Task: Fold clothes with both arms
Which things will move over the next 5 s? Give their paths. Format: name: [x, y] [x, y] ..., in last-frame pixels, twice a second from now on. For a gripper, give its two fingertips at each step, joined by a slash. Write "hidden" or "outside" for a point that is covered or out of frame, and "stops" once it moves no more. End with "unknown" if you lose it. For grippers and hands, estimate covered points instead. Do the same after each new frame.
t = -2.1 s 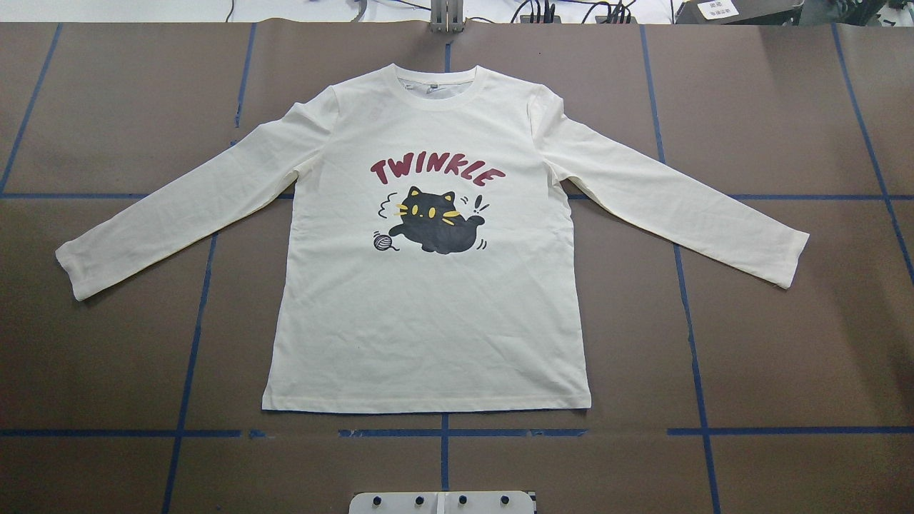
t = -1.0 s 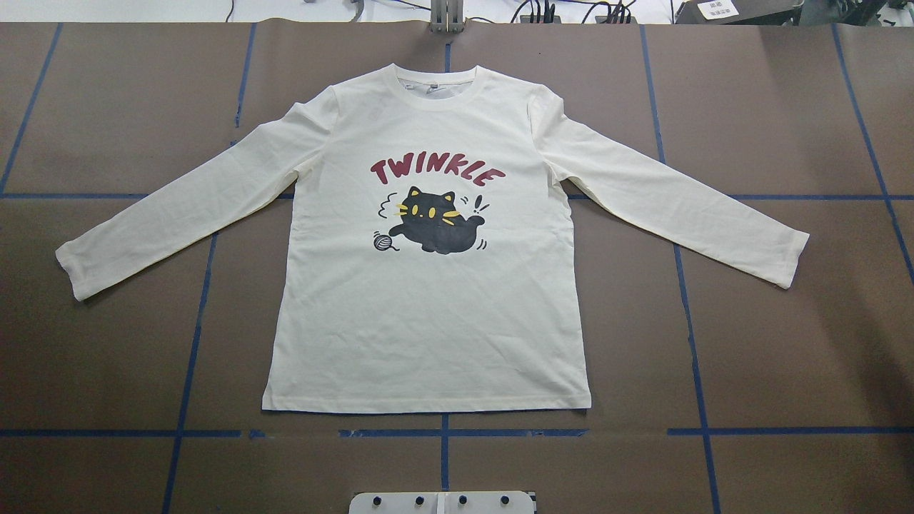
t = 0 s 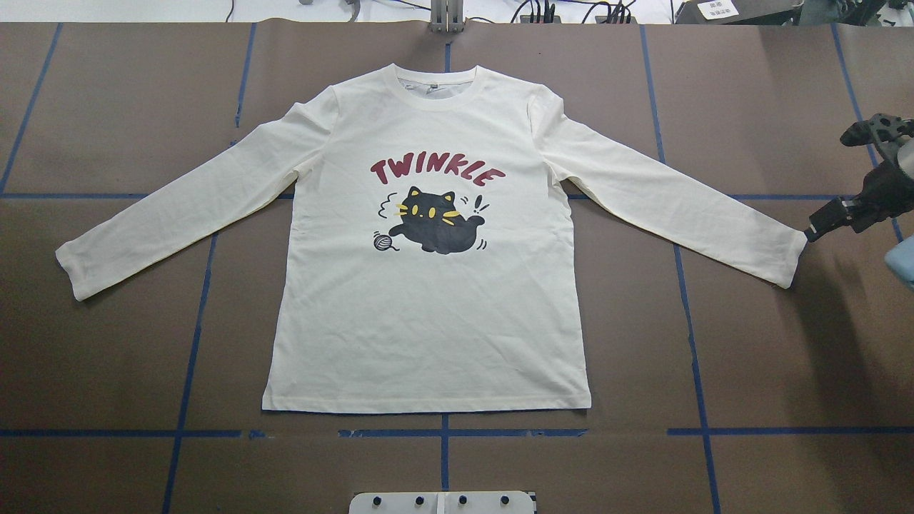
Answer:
white long-sleeve cat shirt: [430, 237] [430, 237] [429, 237] [423, 237] [417, 237] [410, 237] [400, 242] stops
robot's right gripper: [811, 238]/[854, 230] [796, 247]/[836, 239] [793, 247]/[821, 242] [799, 241]/[800, 241] [752, 203]/[752, 203] [571, 177]/[571, 177] [355, 188]/[355, 188] [299, 214]/[299, 214] [294, 188]/[294, 188] [298, 174]/[298, 174] [263, 162]/[302, 171]

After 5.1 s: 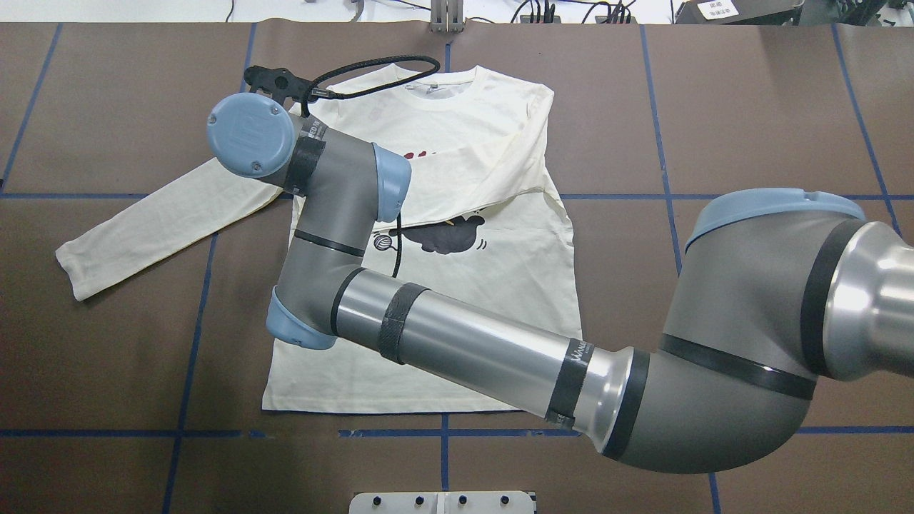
white long-sleeve cat shirt: [398, 243] [398, 243] [398, 243] [398, 243] [398, 243] [398, 243] [399, 243] [406, 243] [420, 244] [429, 247] [430, 247]
robot's left gripper: outside [9, 195]/[57, 199] [31, 224]/[70, 228] [33, 238]/[62, 240] [47, 242]/[74, 245] [57, 246]/[77, 249] [79, 245]/[80, 245] [120, 221]/[120, 221] [309, 147]/[309, 147] [524, 151]/[525, 150] [559, 173]/[560, 173]
robot's right gripper: [261, 158]/[307, 169] [371, 145]/[422, 162] [512, 134]/[557, 153] [545, 137]/[590, 156] [547, 138]/[593, 157] [548, 139]/[594, 158] [551, 140]/[596, 159] [570, 143]/[617, 163] [644, 161]/[691, 178] [687, 170]/[733, 185] [690, 171]/[736, 186]

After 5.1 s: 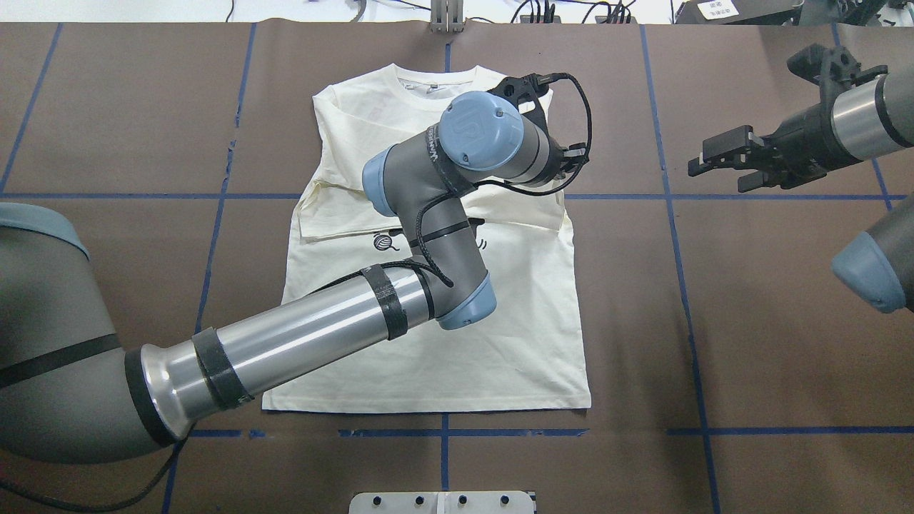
robot's left gripper: [560, 174]/[561, 174] [537, 190]/[572, 180] [428, 209]/[463, 203] [322, 208]/[353, 204] [306, 206]/[337, 202] [304, 207]/[338, 202] [304, 208]/[338, 203] [303, 208]/[337, 202] [274, 272]/[305, 261] [265, 363]/[292, 354] [260, 397]/[290, 385]
robot's right gripper: [690, 171]/[736, 186] [687, 168]/[733, 184] [615, 219]/[663, 242] [546, 335]/[594, 357] [550, 380]/[591, 401] [560, 383]/[598, 403] [571, 397]/[590, 406] [577, 410]/[577, 411] stops

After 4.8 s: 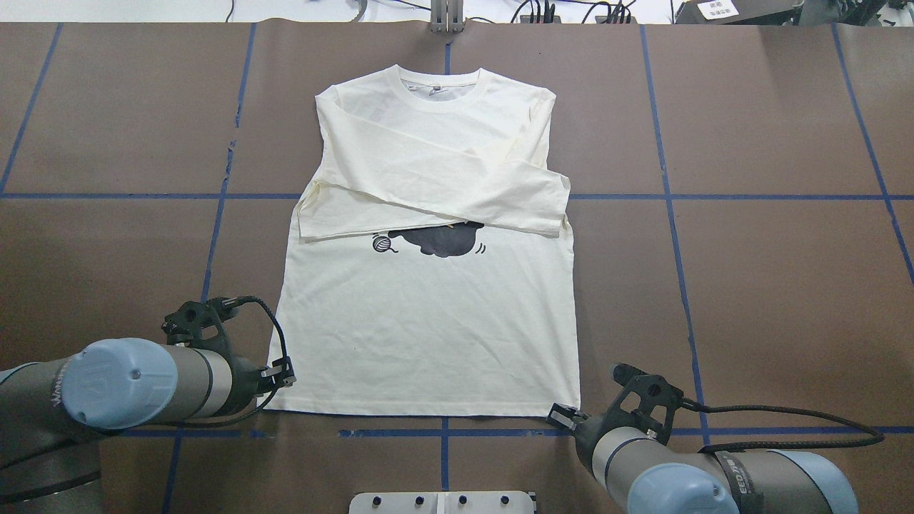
white long-sleeve cat shirt: [428, 250] [428, 250] [428, 250] [428, 250] [428, 250] [431, 254] [438, 266] [438, 275] [435, 234] [436, 205] [435, 188]
robot's left gripper: [263, 389]/[290, 379] [253, 399]/[286, 387] [250, 401]/[282, 390] [252, 402]/[280, 392] [253, 404]/[276, 396] [265, 403]/[266, 403] [272, 421]/[273, 421] [281, 435]/[282, 434] [277, 317]/[279, 317] [290, 211]/[291, 210] [290, 164]/[291, 164]
robot's right gripper: [573, 415]/[574, 415] [572, 415]/[573, 415] [572, 415]/[573, 416] [573, 415]/[574, 415] [573, 415]/[574, 415] [576, 413]/[577, 413] [603, 414]/[604, 414] [604, 409]/[605, 410] [577, 314]/[578, 314] [587, 200]/[588, 200] [578, 140]/[579, 140]

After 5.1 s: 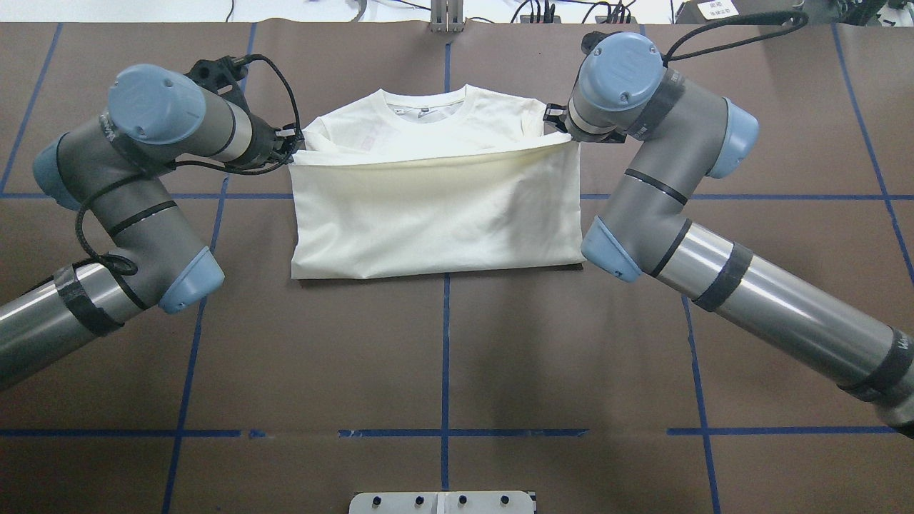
white long-sleeve cat shirt: [434, 186] [430, 183] [430, 183] [430, 183] [430, 183] [430, 183] [430, 183] [430, 183] [430, 183] [429, 183] [465, 226]
robot's left gripper: [288, 158]/[289, 157] [280, 139]/[280, 139] [288, 135]/[289, 134] [286, 135]/[287, 135] [282, 142]/[286, 140] [281, 142]/[297, 137] [287, 149]/[304, 143] [288, 150]/[304, 144] [285, 146]/[301, 141] [281, 143]/[297, 137] [283, 139]/[298, 134]
robot's right gripper: [576, 136]/[577, 136] [569, 127]/[570, 127] [564, 134]/[565, 135] [560, 135]/[561, 135] [548, 132]/[561, 135] [542, 147]/[568, 154] [565, 210]/[594, 222] [567, 239]/[594, 252] [572, 238]/[585, 246] [570, 228]/[570, 228] [600, 287]/[601, 288]

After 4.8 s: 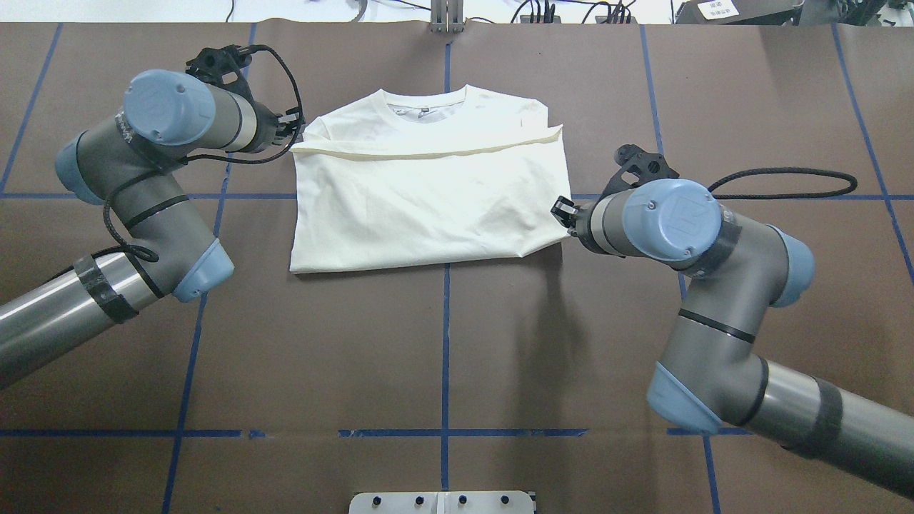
white long-sleeve cat shirt: [428, 183] [521, 292] [545, 343] [548, 351] [548, 351] [548, 351] [547, 351] [531, 339] [509, 321] [483, 297] [455, 256]
robot's left gripper: [281, 140]/[297, 135] [293, 137]/[308, 132] [342, 181]/[358, 173] [379, 278]/[395, 269] [372, 315]/[393, 304] [368, 321]/[388, 311] [368, 313]/[383, 306] [371, 305]/[373, 305] [363, 282]/[364, 282] [338, 183]/[339, 183] [375, 107]/[376, 107]
robot's right gripper: [576, 236]/[577, 237] [630, 413]/[631, 414] [619, 480]/[651, 494] [587, 340]/[645, 375] [573, 261]/[629, 290] [571, 255]/[626, 284] [571, 256]/[626, 284] [568, 256]/[622, 284] [557, 256]/[610, 284] [530, 258]/[581, 286] [511, 256]/[563, 285]

